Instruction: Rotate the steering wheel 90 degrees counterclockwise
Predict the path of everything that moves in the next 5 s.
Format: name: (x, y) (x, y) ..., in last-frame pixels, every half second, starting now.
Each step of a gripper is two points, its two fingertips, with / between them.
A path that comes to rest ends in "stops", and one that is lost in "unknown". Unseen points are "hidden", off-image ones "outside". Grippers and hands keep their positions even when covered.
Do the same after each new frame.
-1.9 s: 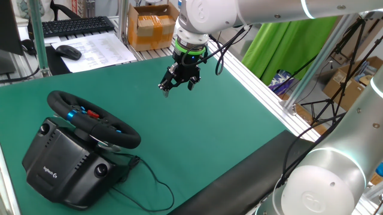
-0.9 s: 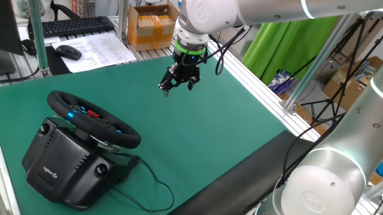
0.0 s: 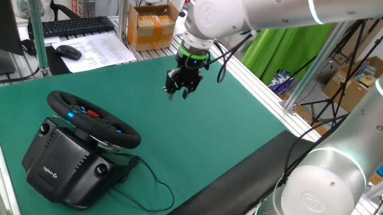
gripper: (168, 98)/(184, 98) (171, 102)/(174, 103) (163, 107)/(163, 107) (157, 111)/(157, 111) (153, 114)/(153, 114) (151, 118)/(151, 118) (151, 118)/(151, 118) (151, 118)/(151, 118) (153, 117)/(153, 117) stops

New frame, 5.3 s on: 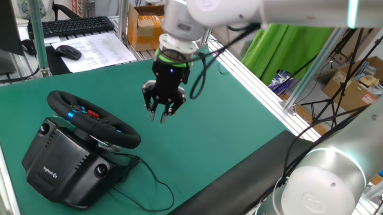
gripper: (152, 120)/(158, 121) (142, 123)/(149, 125) (135, 126)/(148, 131) (132, 128)/(145, 135) (128, 129)/(140, 136) (126, 129)/(138, 138) (117, 129)/(134, 142) (117, 129)/(132, 144) (114, 129)/(129, 144) (115, 131)/(128, 144) (115, 134)/(122, 143)

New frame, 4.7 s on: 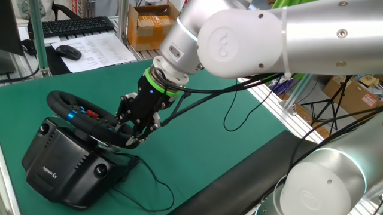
black Logitech steering wheel: (78, 151) (75, 151) (74, 151) (70, 151) (66, 150) (63, 150) (59, 149) (57, 148) stops
gripper: (116, 133)/(125, 142) (113, 134)/(121, 143) (110, 134)/(119, 145) (109, 134)/(119, 144) (106, 134)/(117, 143) (104, 134)/(115, 142) (102, 133)/(114, 140) (100, 132)/(112, 139) (100, 132)/(112, 138) (99, 131)/(111, 137) (97, 125)/(116, 134)

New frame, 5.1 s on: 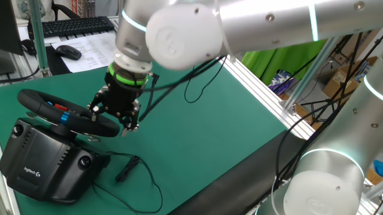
gripper: (97, 124)/(118, 134) (89, 126)/(111, 136) (87, 129)/(107, 137) (91, 132)/(106, 137) (92, 133)/(106, 138) (91, 134)/(104, 139) (86, 131)/(103, 137) (88, 118)/(116, 129) (99, 112)/(127, 123) stops

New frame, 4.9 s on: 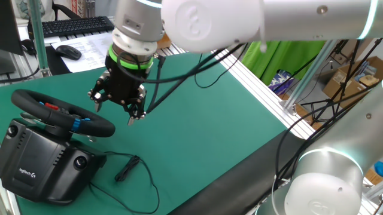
gripper: (98, 111)/(126, 123) (100, 110)/(126, 124) (101, 110)/(126, 124) (99, 111)/(123, 127) (96, 115)/(119, 132) (93, 117)/(115, 136) (91, 118)/(110, 139) (88, 120)/(105, 141) (85, 123)/(98, 141) (90, 122)/(97, 131) (88, 122)/(96, 131)

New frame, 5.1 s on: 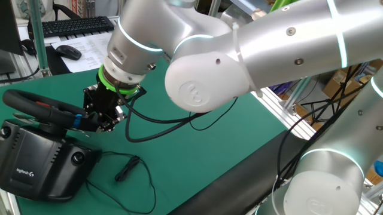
gripper: (88, 121)/(95, 130) (86, 122)/(93, 130) (83, 124)/(90, 132) (84, 116)/(98, 130) (80, 108)/(105, 129) (83, 108)/(106, 123) (83, 112)/(109, 124) (79, 123)/(98, 134) (80, 116)/(98, 128) (77, 113)/(95, 125) (78, 111)/(92, 126)

